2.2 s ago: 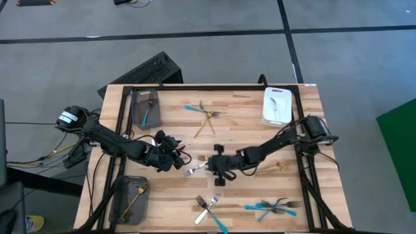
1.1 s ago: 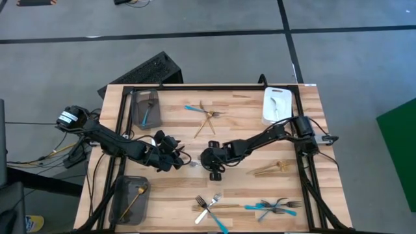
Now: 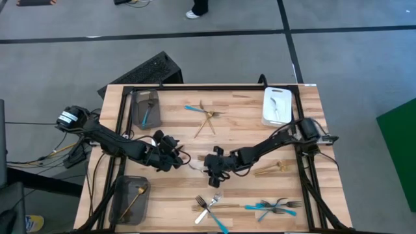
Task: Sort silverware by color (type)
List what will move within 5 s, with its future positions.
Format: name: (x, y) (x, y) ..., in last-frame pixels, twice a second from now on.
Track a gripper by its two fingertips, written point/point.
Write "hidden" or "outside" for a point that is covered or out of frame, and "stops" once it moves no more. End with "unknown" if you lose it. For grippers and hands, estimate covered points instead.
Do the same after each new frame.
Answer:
silver fork: (202, 170) hidden hidden hidden hidden hidden hidden (268, 111) stops
robot's left gripper: (180, 141)/(183, 145) (180, 141)/(183, 145) (179, 142)/(183, 147) (178, 140)/(182, 144) (179, 140)/(182, 144) (178, 137)/(182, 141) (178, 137)/(182, 141) (174, 138)/(178, 141) stops
robot's right gripper: (203, 173)/(204, 167) (208, 168)/(208, 167) (226, 135)/(226, 133) (270, 108)/(272, 107) (277, 106)/(281, 105) (259, 107)/(268, 104) (222, 109)/(227, 104) (212, 111)/(216, 105) (216, 113)/(220, 109) (214, 116)/(216, 114) (216, 122)/(216, 121)

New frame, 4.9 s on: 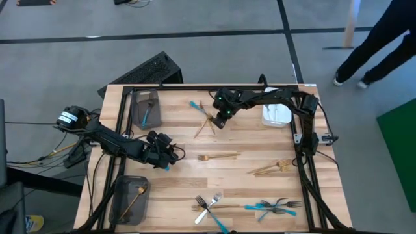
blue-handled fork: (205, 112) (205, 114) (205, 114) (204, 114) (204, 114) (204, 114) (204, 113) (207, 107) (213, 100) (204, 121) (197, 138)
gold fork: (207, 117) (207, 117) (207, 117) (207, 117) (207, 117) (207, 117) (207, 117) (210, 116) (215, 115) stops
robot's left gripper: (172, 139)/(176, 143) (176, 140)/(179, 143) (175, 139)/(179, 143) (175, 138)/(179, 142) (175, 138)/(179, 142) (175, 138)/(179, 142) (175, 138)/(179, 142) (175, 138)/(179, 142) (175, 134)/(178, 137) (180, 129)/(184, 133) (192, 136)/(193, 142)
robot's right gripper: (216, 121)/(217, 121) (216, 121)/(217, 117) (220, 126)/(219, 118) (220, 120)/(219, 114) (220, 121)/(218, 115) (221, 119)/(219, 114) (217, 121)/(216, 118) (218, 123)/(218, 123) (225, 116)/(225, 116) (215, 131)/(215, 131) (210, 145)/(210, 145)

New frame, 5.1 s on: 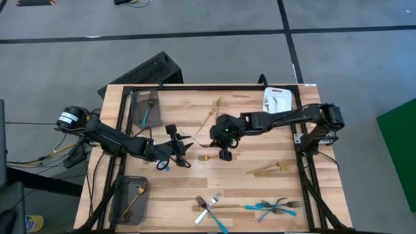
blue-handled fork: (196, 140) (188, 132) (166, 110) (149, 108) (148, 111) stops
gold fork: (268, 168) (268, 168) (268, 168) (268, 168) (268, 168) (268, 168) (268, 168) (268, 168) hidden hidden (254, 157)
robot's left gripper: (192, 137)/(193, 142) (194, 138)/(194, 139) (168, 109)/(168, 109) (151, 100)/(151, 100) (144, 102)/(150, 104) (169, 117)/(173, 122) (179, 140)/(181, 147) (185, 145)/(186, 152) (185, 135)/(187, 142) (184, 131)/(186, 137) (184, 131)/(187, 137)
robot's right gripper: (210, 147)/(210, 146) (209, 148)/(209, 147) (214, 135)/(215, 130) (214, 145)/(214, 140) (221, 149)/(222, 144) (225, 163)/(226, 159) (228, 181)/(228, 177) (240, 176)/(241, 172) (267, 164)/(268, 160) (271, 168)/(271, 164) (265, 165)/(265, 165)

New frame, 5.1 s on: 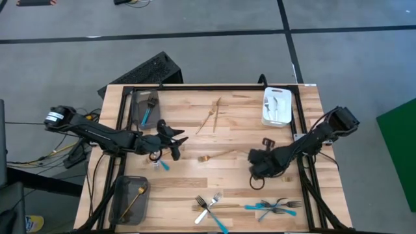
gold fork: (254, 157) (222, 148) (204, 151) (204, 151) (204, 148) (201, 146) (201, 150) (175, 151) (152, 176) (139, 192) (136, 195)
robot's left gripper: (185, 132)/(188, 138) (197, 139)/(199, 146) (201, 140)/(202, 147) (201, 143)/(202, 148) (201, 141)/(202, 150) (202, 143)/(202, 145) (202, 146)/(202, 146) (177, 150)/(177, 151) (155, 176)/(155, 177) (137, 190)/(138, 191) (136, 179)/(139, 184)
robot's right gripper: (256, 157)/(256, 157) (217, 145)/(218, 144) (203, 152)/(203, 152) (201, 149)/(201, 149) (202, 147)/(202, 146) (201, 149)/(202, 147) (204, 152)/(204, 149) (208, 151)/(209, 149) (210, 154)/(211, 151) stops

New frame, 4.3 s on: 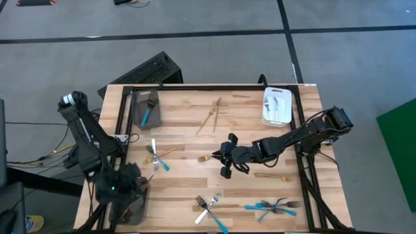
gold fork: (140, 191) (137, 194) (135, 196) stops
robot's left gripper: (143, 192)/(143, 192) (135, 184)/(137, 187) (144, 171)/(147, 178) (163, 163)/(165, 171) (164, 160)/(166, 168) stops
robot's right gripper: (212, 156)/(212, 153) (211, 156)/(212, 153) (209, 158)/(210, 155) (213, 175)/(213, 172) (220, 181)/(221, 177) (218, 196)/(221, 190) (219, 200)/(220, 195) (217, 199)/(219, 194) (217, 200)/(219, 195) stops

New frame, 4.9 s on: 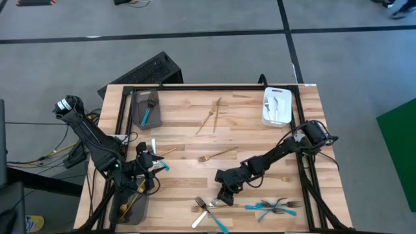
silver fork: (205, 213) (206, 212) (206, 211) (206, 210) (216, 177) (221, 165) (220, 163) (215, 171) (234, 148) (260, 116) (272, 105)
blue-handled fork: (212, 215) (212, 215) (212, 215) (212, 215) (215, 186) (215, 176) (213, 177) (205, 195) (205, 203) (207, 207) (207, 209)
gold fork: (214, 208) (214, 207) (213, 206) (213, 205) (220, 180) (226, 172) (224, 169) (219, 174) (217, 181) (216, 188) (216, 191)
robot's left gripper: (164, 158)/(166, 166) (164, 157)/(166, 165) (164, 157)/(166, 165) (164, 157)/(166, 165) (164, 159)/(166, 166) (164, 158)/(166, 166) (164, 158)/(166, 165) (164, 157)/(167, 165) (164, 156)/(167, 163) (164, 151)/(167, 159) (163, 150)/(167, 157)
robot's right gripper: (217, 200)/(218, 198) (217, 198)/(217, 195) (217, 198)/(218, 196) (216, 194)/(216, 194) (226, 169)/(226, 169) (234, 159)/(234, 158) (233, 160)/(233, 160) (227, 171)/(228, 171) (229, 158)/(229, 158) (269, 116)/(270, 116) (292, 109)/(292, 109)

